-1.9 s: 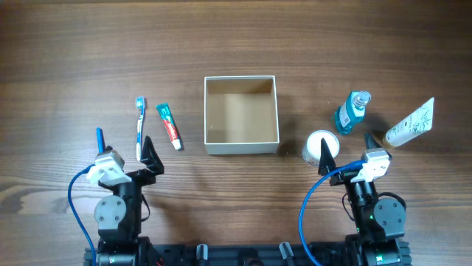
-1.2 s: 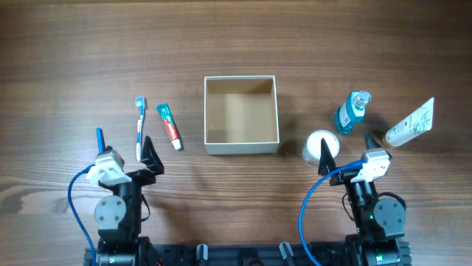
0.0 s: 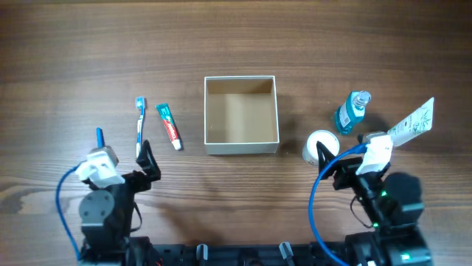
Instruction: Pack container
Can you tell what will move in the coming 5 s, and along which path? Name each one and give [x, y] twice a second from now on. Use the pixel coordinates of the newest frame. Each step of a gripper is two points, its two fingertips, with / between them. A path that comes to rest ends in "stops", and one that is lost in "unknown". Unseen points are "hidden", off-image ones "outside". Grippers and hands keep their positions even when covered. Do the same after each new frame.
white round jar: [321, 148] [321, 148] [321, 148] [322, 149] [323, 151] [314, 132] [288, 109] [239, 84] [226, 95] [221, 98] [221, 98]
robot's left gripper: [108, 151]/[146, 142] [105, 148]/[143, 131] stops
robot's right gripper: [320, 144]/[357, 137] [318, 144]/[356, 144] [311, 135]/[347, 139] [306, 140]/[340, 145] [311, 149]/[338, 153] [311, 154]/[339, 158] [273, 95]/[308, 92] [220, 83]/[250, 81] [210, 97]/[238, 95] [204, 95]/[238, 92] [218, 91]/[247, 88]

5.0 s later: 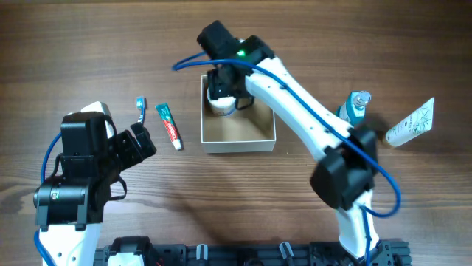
white open cardboard box: [238, 113] [238, 113] [237, 114] [237, 114] [237, 114] [237, 115] [239, 120] [241, 124] stops
white round jar: [221, 98] [221, 98] [217, 98] [216, 98] [216, 99] [216, 100] [218, 104] [220, 108] stops
robot's right gripper: [218, 91]/[247, 88] [246, 88]/[246, 88] [235, 95]/[235, 95] [250, 124]/[250, 124] [240, 127]/[240, 127] [239, 148]/[239, 148] [239, 154]/[240, 154] [268, 151]/[268, 151] [265, 143]/[265, 143] [294, 61]/[336, 67] [349, 81]/[387, 94]

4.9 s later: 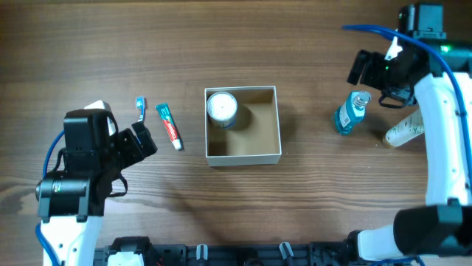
teal mouthwash bottle: [351, 113] [351, 113] [349, 112] [347, 109] [339, 95] [287, 93] [255, 103] [251, 107] stops
robot's right gripper: [352, 76]/[391, 91] [337, 103]/[372, 113] [342, 106]/[364, 112] [346, 107]/[359, 111] [349, 103]/[361, 106] [280, 88]/[294, 86] [247, 101]/[259, 99] [242, 100]/[262, 97] [242, 100]/[263, 97] [390, 69]/[429, 90] [408, 106]/[443, 129]

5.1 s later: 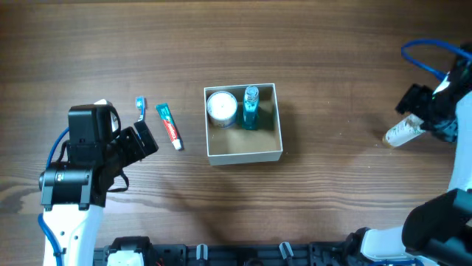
white leaf-print lotion tube: [411, 125] [407, 123] [383, 104] [286, 87] [276, 86] [271, 87] [266, 91] stops
robot's left gripper: [111, 150]/[149, 134] [111, 150]/[149, 134] [111, 151]/[149, 134] [111, 151]/[149, 134] [111, 151]/[149, 134] [111, 151]/[149, 134] [111, 152]/[149, 135] [111, 152]/[149, 135] [128, 132]/[164, 114] [153, 139]/[183, 124] [168, 134]/[171, 132]
robot's right gripper: [401, 111]/[434, 132] [412, 119]/[414, 121] [386, 99]/[389, 100] [294, 83]/[297, 82] [280, 78]/[284, 77] [273, 79]/[282, 76] [270, 80]/[280, 77] [341, 59]/[378, 70] [365, 118]/[402, 133] [356, 131]/[393, 143] [356, 131]/[393, 143]

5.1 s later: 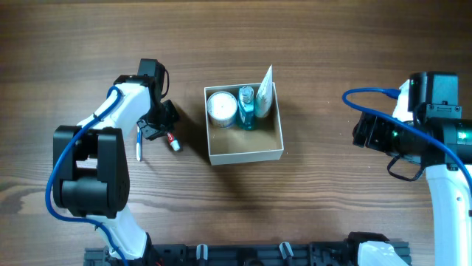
red and teal toothpaste tube: [166, 129] hidden hidden hidden [252, 141] [252, 141] [252, 141] [252, 141] hidden hidden hidden
robot's left gripper: [169, 133]/[170, 132] [200, 94]/[200, 94] [246, 128]/[246, 128] [230, 124]/[245, 148] [99, 87]/[145, 85] [121, 122]/[153, 114] [126, 124]/[156, 117] [139, 123]/[140, 123] [151, 101]/[151, 101] [254, 130]/[255, 131] [247, 116]/[256, 146]

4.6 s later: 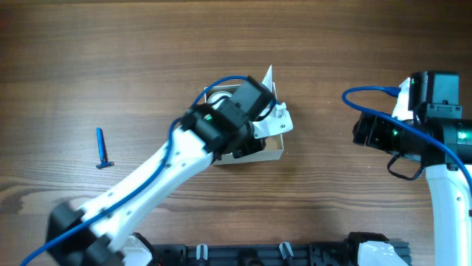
blue disposable razor: [102, 149] [102, 149] [102, 149] [103, 148] [104, 148] [109, 139] [122, 112] hidden [240, 135] stops
robot's left gripper: [256, 131]/[256, 132] [238, 112]/[250, 143] [60, 116]/[100, 100] [88, 149]/[119, 132] [97, 151]/[117, 140] [108, 145]/[109, 144] [167, 86]/[168, 87] [247, 124]/[247, 125] [235, 110]/[252, 143] [115, 80]/[158, 83] [109, 101]/[151, 99]
robot's right gripper: [356, 129]/[393, 141] [356, 129]/[393, 141] [356, 129]/[393, 141] [356, 129]/[393, 141] [356, 129]/[393, 141] [356, 129]/[393, 141] [356, 130]/[393, 141] [356, 130]/[393, 141] [356, 129]/[393, 141] [332, 79]/[372, 81] [342, 86]/[385, 88]

